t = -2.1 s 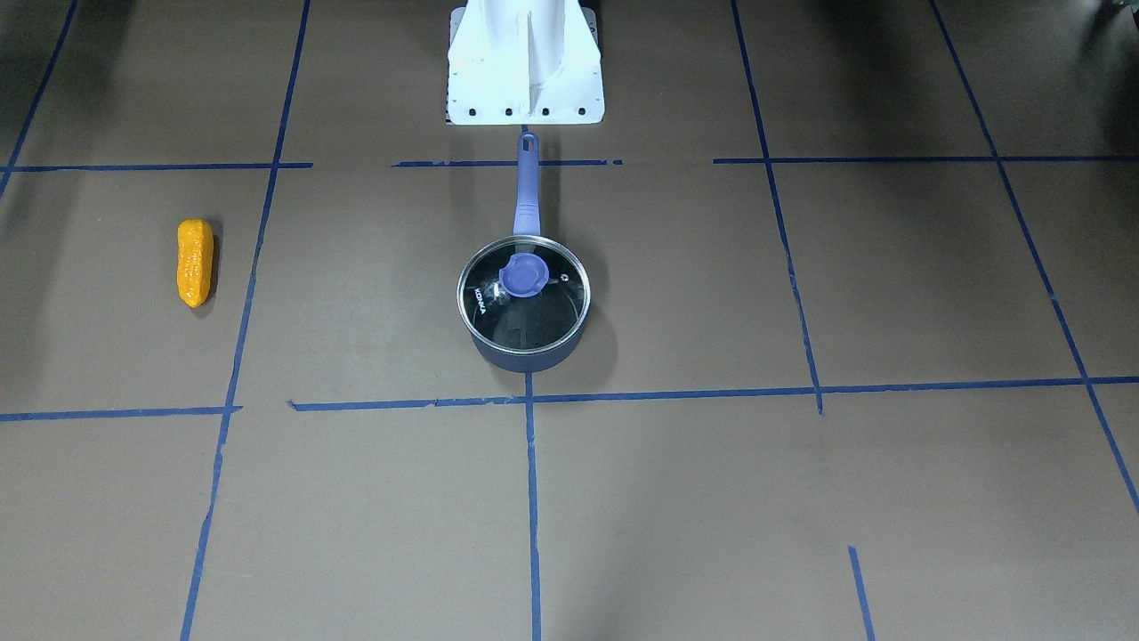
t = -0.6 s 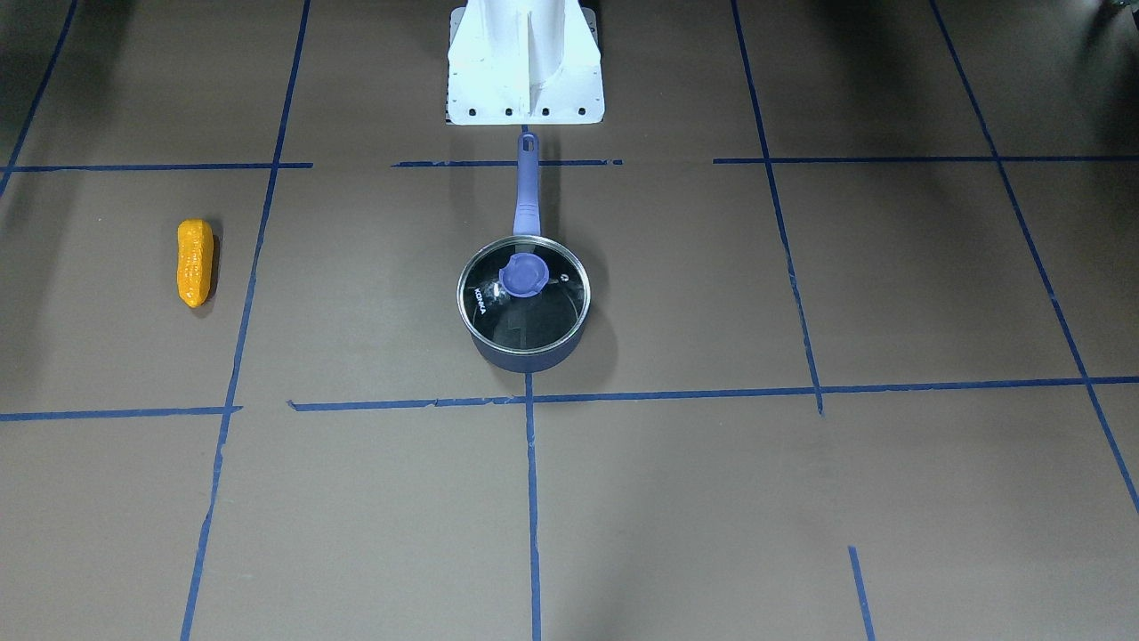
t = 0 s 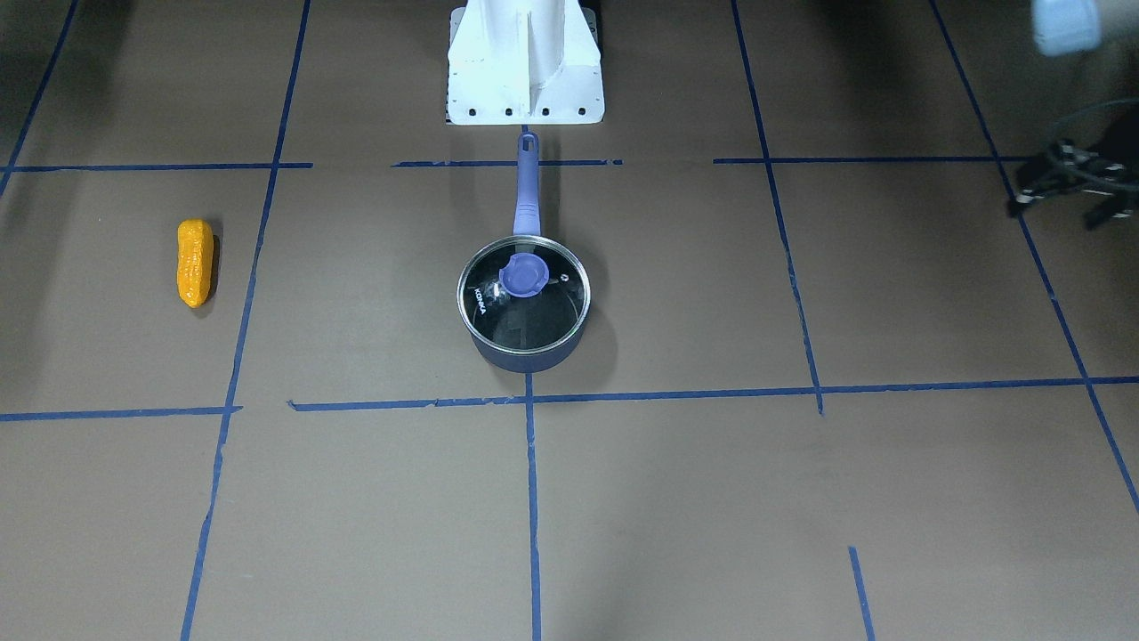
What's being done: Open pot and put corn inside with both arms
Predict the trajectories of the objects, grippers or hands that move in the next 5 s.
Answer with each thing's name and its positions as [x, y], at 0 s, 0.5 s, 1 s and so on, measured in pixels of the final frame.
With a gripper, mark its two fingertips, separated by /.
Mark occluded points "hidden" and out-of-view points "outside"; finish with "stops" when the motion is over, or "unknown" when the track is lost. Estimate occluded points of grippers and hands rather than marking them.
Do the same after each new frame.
robot's left gripper: [1077, 226]/[1006, 215] [880, 217]/[807, 211] [721, 185]/[647, 182] [621, 221]/[547, 217] [568, 258]/[495, 254] [556, 272]/[486, 269] [558, 278]/[489, 276] [560, 279]/[492, 277] [554, 278]/[486, 275] [547, 277]/[486, 275] [539, 278]/[492, 275]

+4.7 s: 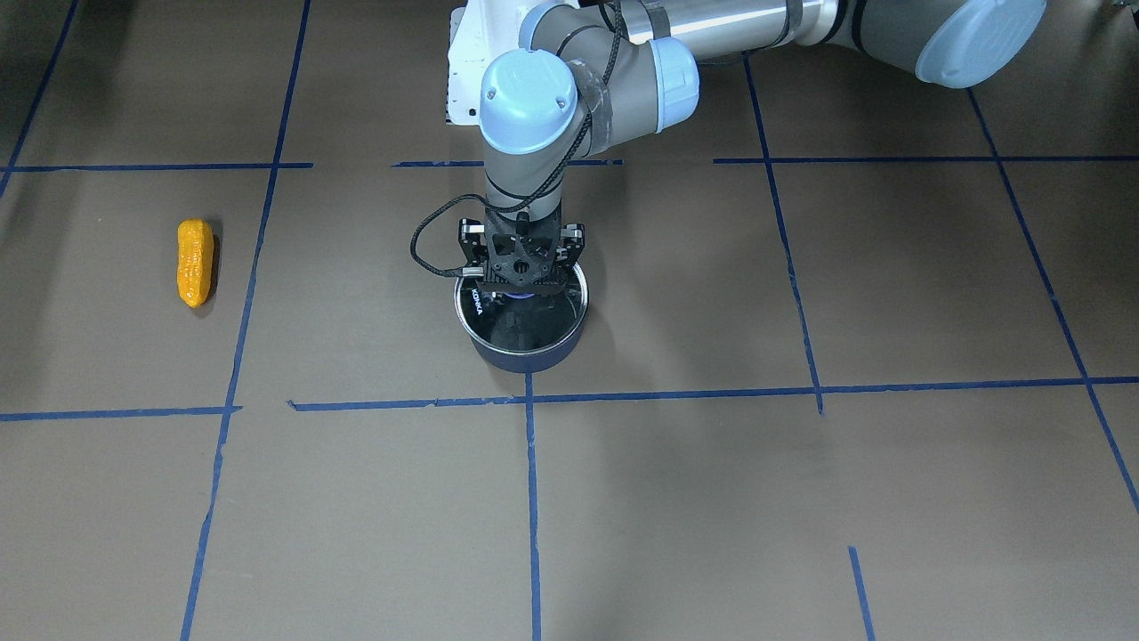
glass lid with blue knob: [521, 294] [520, 292] [532, 285] [591, 278] [646, 273] [689, 272] [702, 285] stops
robot's left gripper: [542, 278]/[491, 276] [539, 275]/[492, 273] [552, 262]/[502, 260] [615, 257]/[564, 256] [687, 251]/[637, 250] [722, 250]/[674, 248] [726, 267]/[681, 266] stops
robot's right gripper: outside outside outside outside [29, 280]/outside [170, 285]/[109, 282] [216, 282]/[156, 279] [226, 271]/[166, 267] [227, 271]/[167, 266] [218, 271]/[184, 267] [209, 257]/[185, 256]

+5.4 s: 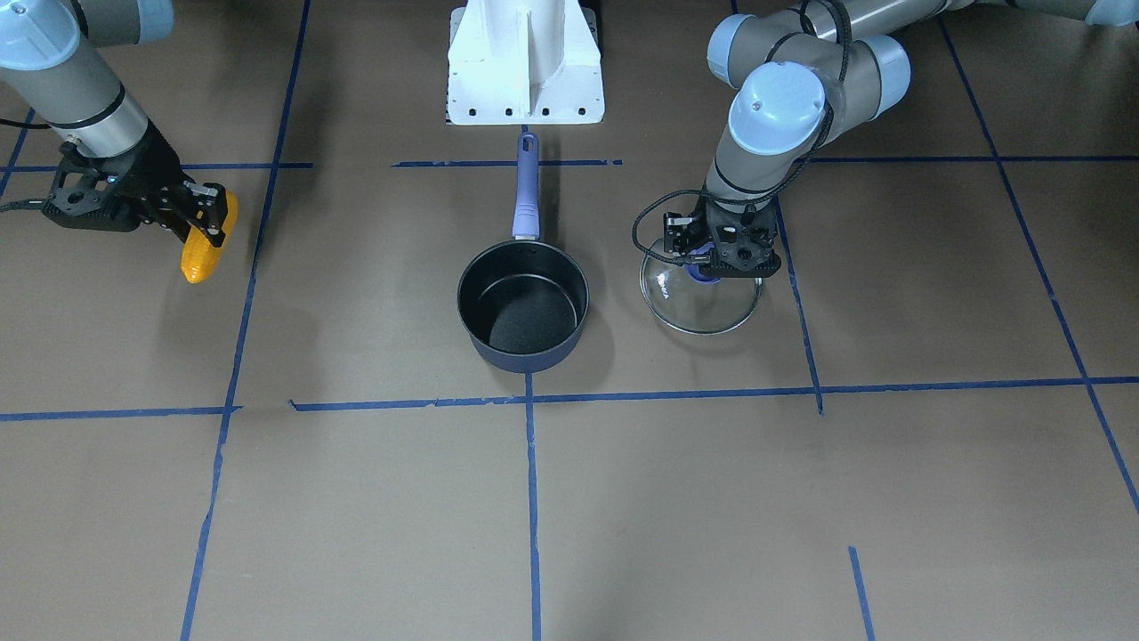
yellow corn cob: [208, 237] [239, 228] [269, 219] [340, 228] [423, 241] [489, 258] [513, 281] [537, 305] stops
robot's left gripper: [721, 265]/[679, 265] [717, 277]/[675, 275] [729, 273]/[669, 270] [748, 274]/[685, 272] [812, 270]/[745, 266] [943, 255]/[868, 246] [1072, 246]/[992, 233] outside/[1087, 224] outside outside outside
robot's right gripper: [222, 244]/[196, 242] [261, 234]/[234, 232] [290, 222]/[261, 220] [349, 218]/[320, 216] [440, 230]/[413, 227] [506, 262]/[480, 259] [522, 273]/[495, 270] [543, 270]/[479, 267] [440, 255]/[369, 257] [263, 264]/[186, 273] [75, 274]/outside

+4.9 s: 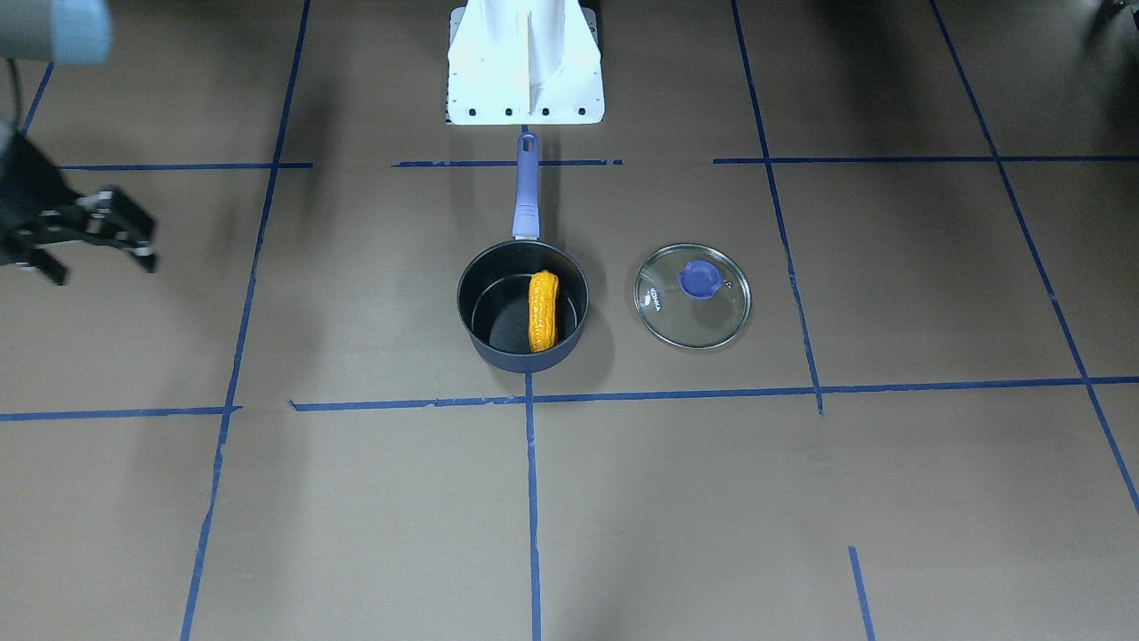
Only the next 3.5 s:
robot's right gripper: [125, 272]/[41, 285] outside outside outside outside outside outside outside

